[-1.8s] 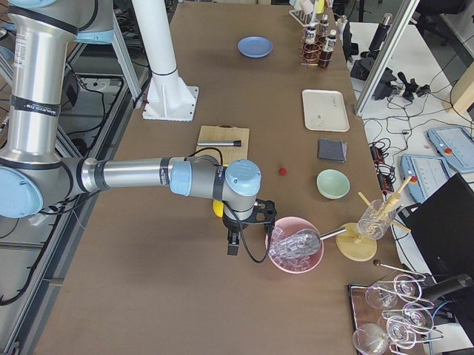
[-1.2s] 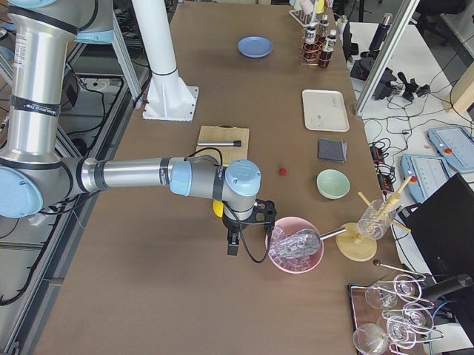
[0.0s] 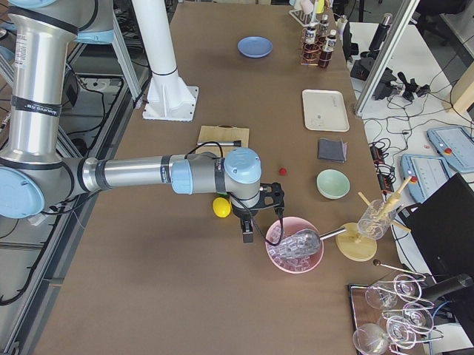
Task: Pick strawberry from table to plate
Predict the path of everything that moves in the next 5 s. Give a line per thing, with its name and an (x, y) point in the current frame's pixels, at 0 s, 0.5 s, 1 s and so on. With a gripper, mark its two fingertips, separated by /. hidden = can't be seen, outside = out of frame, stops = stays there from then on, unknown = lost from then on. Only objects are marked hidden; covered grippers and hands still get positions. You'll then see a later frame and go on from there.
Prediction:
blue plate: (255, 47) (255, 47) (255, 47) (255, 47) (255, 47) (255, 47) (255, 47) (255, 47) (257, 48) (264, 49) (272, 51)
robot's left gripper: outside outside outside (271, 2)/(270, 7) (262, 17)/(262, 21) (258, 30)/(258, 34) (259, 35)/(258, 38) (260, 39)/(260, 42) (261, 42)/(260, 43) (261, 43)/(261, 43) (271, 47)/(271, 47)
robot's right gripper: (245, 213)/(248, 238) (250, 210)/(255, 235) (255, 208)/(260, 233) (260, 188)/(262, 213) (262, 180)/(263, 203) (262, 177)/(263, 198) stops

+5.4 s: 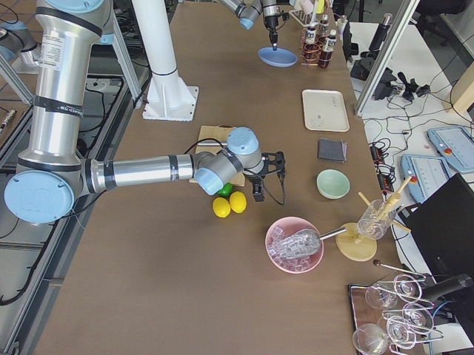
blue plate: (278, 57) (273, 79) (268, 100) (264, 106) stops
red strawberry: (282, 172) (282, 172) (282, 172) (282, 172) (282, 172) (282, 172) (282, 172) (282, 172) (282, 172) (282, 168) (280, 147)
robot's left gripper: (275, 56)/(275, 56) (273, 78)/(274, 78) (266, 91)/(266, 91) (263, 94)/(264, 94) (267, 79)/(268, 83) (269, 48)/(269, 52) (267, 31)/(266, 35) stops
robot's right gripper: (261, 176)/(262, 198) (261, 177)/(262, 198) (261, 177)/(262, 198) (261, 177)/(262, 199) (262, 174)/(263, 195) (269, 161)/(269, 179) (275, 155)/(276, 171) (278, 159)/(280, 174) (281, 163)/(283, 177) (283, 165)/(284, 174) (283, 151)/(284, 157)

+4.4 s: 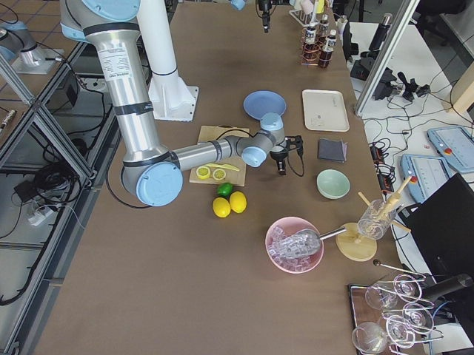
red strawberry: (282, 172) (281, 151) (278, 130) (269, 114) (266, 110) (263, 106) (263, 106) (263, 106) (263, 106) hidden hidden
robot's left gripper: (269, 31)/(267, 35) (268, 31)/(266, 35) (268, 31)/(266, 35) (267, 31)/(265, 35) (267, 31)/(266, 35) (267, 31)/(266, 35) (267, 31)/(266, 35) (267, 31)/(265, 34) (271, 21)/(268, 24) (274, 2)/(271, 7) outside
robot's right gripper: (283, 164)/(284, 175) (283, 156)/(284, 162) (279, 126)/(279, 132) (267, 104)/(266, 108) (265, 103)/(265, 107) (265, 104)/(264, 109) (264, 104)/(263, 108) (266, 97)/(264, 109) (280, 101)/(280, 113) (289, 133)/(293, 147) (294, 172)/(302, 190)

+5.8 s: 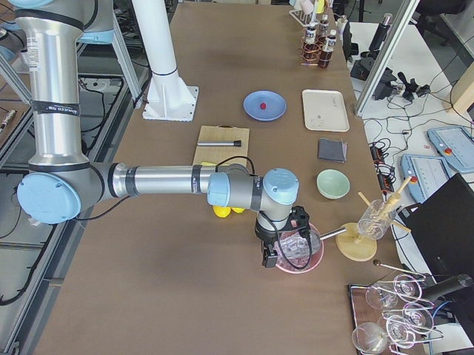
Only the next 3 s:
robot's right gripper: (260, 237)/(266, 263) (260, 237)/(265, 264) (259, 234)/(265, 260) (258, 231)/(264, 256) (258, 227)/(264, 251) (257, 226)/(264, 250) (257, 223)/(264, 248)

